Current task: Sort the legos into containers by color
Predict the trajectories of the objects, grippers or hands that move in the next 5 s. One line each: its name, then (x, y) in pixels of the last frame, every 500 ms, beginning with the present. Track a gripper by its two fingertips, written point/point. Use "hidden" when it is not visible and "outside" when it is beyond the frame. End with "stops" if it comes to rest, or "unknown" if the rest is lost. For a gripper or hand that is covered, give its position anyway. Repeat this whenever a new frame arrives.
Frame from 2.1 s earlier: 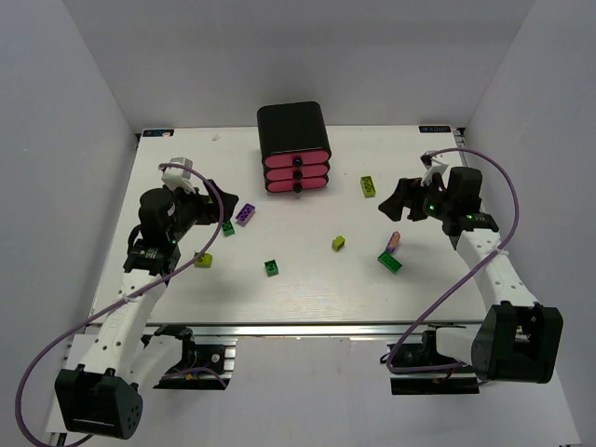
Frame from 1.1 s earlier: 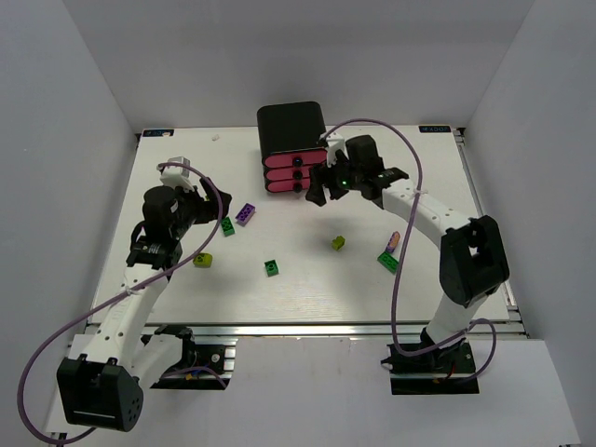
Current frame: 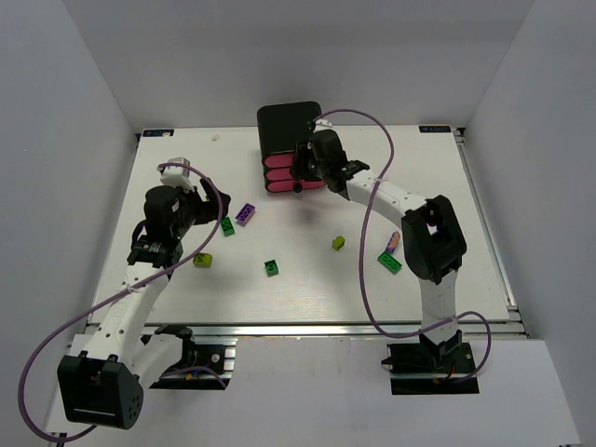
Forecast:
pink drawer with black knob: (295, 144) (295, 144) (297, 160) (298, 172) (298, 172) (299, 173) (299, 174) (299, 175) (300, 176) stops
robot's left gripper: (203, 200)/(228, 196) (203, 200)/(228, 196) (202, 200)/(228, 196) (205, 204)/(230, 200) (215, 215)/(227, 212) (214, 236)/(235, 229) (212, 235)/(231, 229) (215, 232)/(234, 226) (216, 229)/(234, 223) (218, 228)/(234, 224) (216, 202)/(233, 198)
robot's right gripper: (291, 171)/(305, 170) (291, 164)/(300, 164) (296, 176)/(304, 177) (291, 196)/(311, 195) (293, 216)/(311, 208) (316, 237)/(328, 217) (326, 233)/(338, 212) (329, 233)/(341, 213) stops

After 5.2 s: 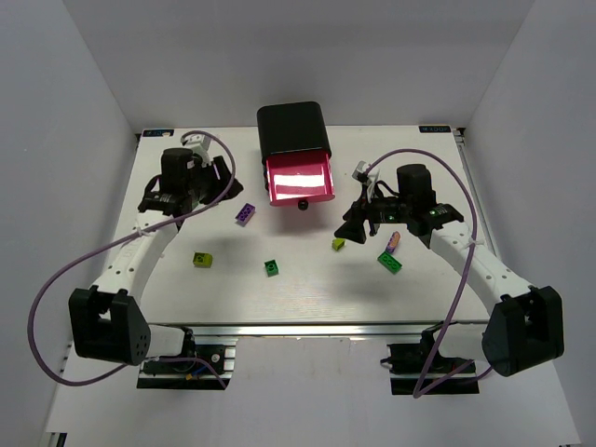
long dark green brick: (389, 263) (389, 263) (389, 263) (389, 263) (389, 263) (389, 263) (388, 264) (371, 238) (346, 194) (308, 180) (308, 180)
robot's left gripper: (226, 190)/(242, 187) (278, 183)/(293, 183) (279, 172)/(298, 172) (272, 177)/(282, 177) (218, 207)/(245, 207) (214, 208)/(241, 209) (214, 208)/(241, 209) (214, 209)/(242, 210) (212, 215)/(240, 216) (250, 243)/(273, 244) (259, 275)/(284, 275)
robot's right gripper: (334, 232)/(342, 218) (335, 232)/(343, 217) (334, 236)/(345, 217) (339, 234)/(352, 212) (372, 244)/(393, 226) (383, 269)/(402, 252) (384, 265)/(391, 258) (370, 262)/(374, 254) (319, 177)/(322, 168) (302, 179)/(312, 162) (330, 193)/(341, 180)

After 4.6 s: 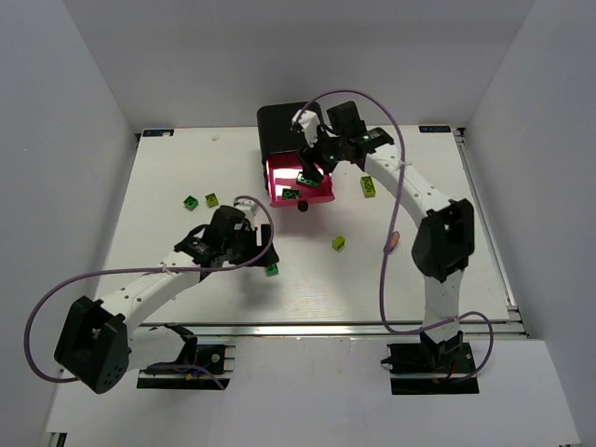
small dark green brick: (271, 268) hidden hidden hidden hidden hidden (282, 185) stops
robot's left gripper: (256, 257)/(278, 259) (258, 278)/(284, 277) (262, 269)/(282, 267) (276, 266)/(287, 265) (300, 191)/(312, 191) (285, 170)/(296, 169) (274, 166)/(293, 164) (188, 173)/(208, 161) (180, 204)/(198, 189) (180, 206)/(196, 193) (188, 201)/(195, 195)
robot's right gripper: (304, 176)/(314, 161) (331, 209)/(343, 194) (335, 219)/(347, 205) (338, 218)/(348, 206) (340, 217)/(349, 205) (340, 219)/(350, 206) stops

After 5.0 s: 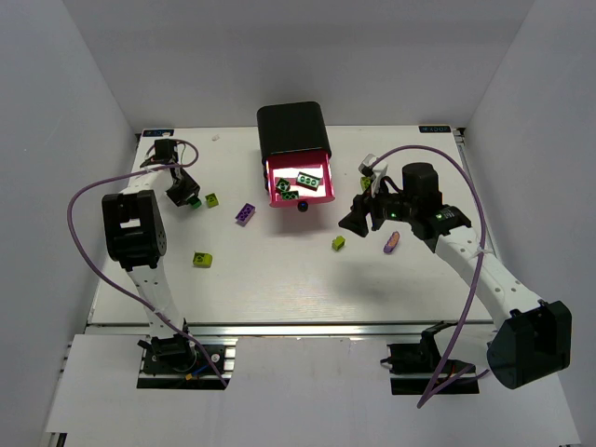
pink drawer with black knob: (301, 181) (301, 181) (301, 181) (301, 181) (301, 181) (301, 181) (298, 174) (294, 160) (292, 144) stops
small dark green brick: (282, 185) (282, 185) (282, 185) (282, 185) (282, 185) (282, 185) (280, 177) (278, 169) hidden hidden hidden
small dark green brick: (195, 202) (199, 190) (253, 173) (294, 171) (312, 174) (315, 177) (313, 171) (311, 164) hidden hidden hidden
robot's left gripper: (187, 202)/(195, 195) (193, 196)/(200, 190) (248, 163)/(255, 159) (291, 156)/(300, 154) (296, 164)/(313, 161) (228, 190)/(249, 190) (205, 199)/(233, 199) (200, 198)/(228, 197) (207, 200)/(236, 201) (264, 201)/(278, 202) (286, 189)/(300, 186)
robot's right gripper: (339, 222)/(350, 208) (339, 222)/(350, 208) (339, 222)/(350, 208) (339, 222)/(350, 208) (340, 228)/(350, 211) (325, 229)/(325, 229) (310, 205)/(310, 205) (302, 182)/(302, 181) (302, 169)/(303, 166) (324, 188)/(331, 179) (354, 198)/(356, 196)

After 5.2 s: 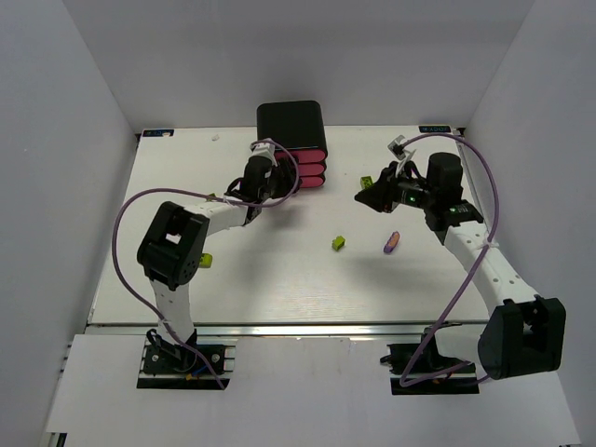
pink drawer with black knob: (292, 159) (292, 159) (292, 159) (292, 174) (292, 179) stops
small lime brick: (338, 243) (338, 243) (338, 243) (338, 243) (338, 243) (338, 243) (338, 243) (326, 230) (312, 201) (307, 188) (304, 182)
robot's left gripper: (287, 184)/(301, 181) (288, 175)/(298, 172) (290, 174)/(297, 171) (287, 189)/(294, 187) (281, 199)/(299, 195) (236, 196)/(252, 193) (203, 225)/(230, 222) (203, 226)/(229, 224) (208, 244)/(236, 237) (201, 250)/(227, 235) (200, 258)/(222, 238)
robot's right gripper: (355, 196)/(357, 194) (358, 198)/(360, 196) (359, 198)/(361, 196) (360, 198)/(363, 195) (350, 221)/(360, 204) (349, 259)/(342, 236) (343, 257)/(333, 236) (332, 242)/(330, 235) (312, 203)/(313, 193) (302, 174)/(307, 165) (302, 179)/(311, 163)

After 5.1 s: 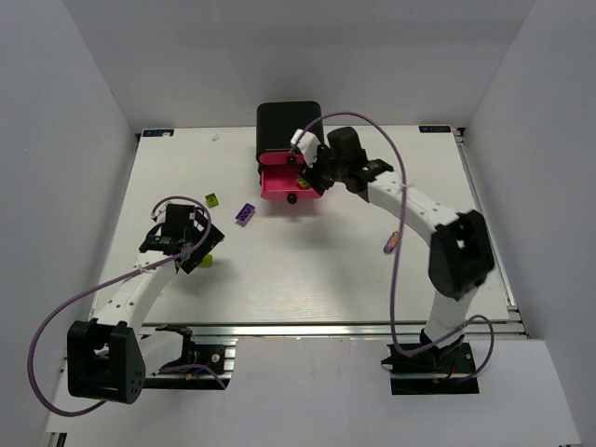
chunky lime brick: (203, 260) (204, 259) (208, 251) (222, 223) (259, 183) (279, 174) (285, 183) stops
long lime brick: hidden hidden (368, 186) (368, 186) (368, 186) (368, 186) (368, 186) (368, 186) (369, 187) (358, 189) (312, 182)
robot's left gripper: (201, 259)/(221, 239) (198, 267)/(215, 246) (201, 257)/(208, 249) (213, 216)/(222, 210) (257, 181)/(264, 175) (274, 172)/(282, 164) (276, 170)/(281, 165) (212, 184)/(240, 182) (201, 188)/(231, 186) (204, 192)/(233, 188) (208, 203)/(237, 198)
robot's right gripper: (306, 182)/(316, 166) (328, 206)/(345, 182) (340, 210)/(358, 188) (353, 200)/(358, 195) (360, 194)/(360, 194) (363, 194)/(365, 192) (362, 196)/(374, 188) (355, 176)/(374, 169) (361, 187)/(374, 182) (358, 194)/(365, 189) (312, 186)/(315, 176)

